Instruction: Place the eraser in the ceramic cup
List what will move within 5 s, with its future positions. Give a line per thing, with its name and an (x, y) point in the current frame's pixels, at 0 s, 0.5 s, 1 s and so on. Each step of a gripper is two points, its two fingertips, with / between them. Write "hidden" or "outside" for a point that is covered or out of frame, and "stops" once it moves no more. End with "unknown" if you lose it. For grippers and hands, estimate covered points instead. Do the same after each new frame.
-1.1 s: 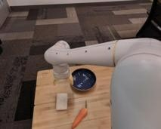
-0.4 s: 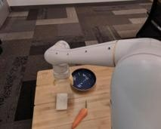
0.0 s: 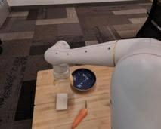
robot's right gripper: (57, 84)/(72, 82) (57, 84)/(72, 82) (57, 84)/(72, 82) (57, 84)/(72, 82) (57, 84)/(72, 82) (57, 84)/(72, 82) (66, 80)/(82, 79) (84, 76)/(100, 77) (85, 76)/(101, 77) (102, 73)/(119, 76) (120, 79)/(139, 81)

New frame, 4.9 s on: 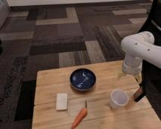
black eraser: (140, 94) (140, 94) (140, 94) (140, 94) (140, 94) (140, 94) (139, 86) (131, 82) (122, 87) (118, 93) (120, 96)
robot's right gripper: (120, 79)/(139, 81) (121, 78)/(140, 80) (129, 78)/(148, 81) (135, 85)/(155, 90) (136, 88)/(155, 93) (142, 90)/(144, 90) (142, 79)/(143, 79) (131, 77)/(132, 77) (120, 83)/(122, 83) (121, 88)/(123, 88) (122, 92)/(124, 92)

